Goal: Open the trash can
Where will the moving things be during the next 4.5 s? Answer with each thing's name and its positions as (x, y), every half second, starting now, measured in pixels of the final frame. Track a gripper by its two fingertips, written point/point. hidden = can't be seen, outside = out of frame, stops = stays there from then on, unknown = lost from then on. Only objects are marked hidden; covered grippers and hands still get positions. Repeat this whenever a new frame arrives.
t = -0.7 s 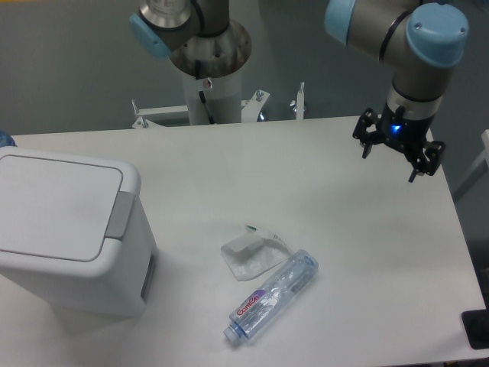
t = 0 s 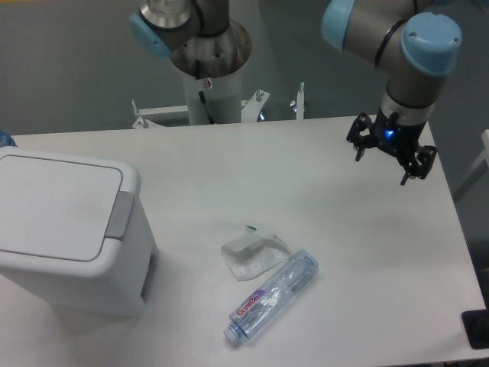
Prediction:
gripper: (404, 179)/(363, 157) (387, 184)/(342, 170) (370, 198)/(320, 189) (318, 210)/(265, 196) (269, 211)/(215, 191) (214, 220)/(158, 197) (193, 234)/(139, 210) (185, 241)/(133, 217) (180, 243)/(128, 220) (233, 239)/(176, 219)

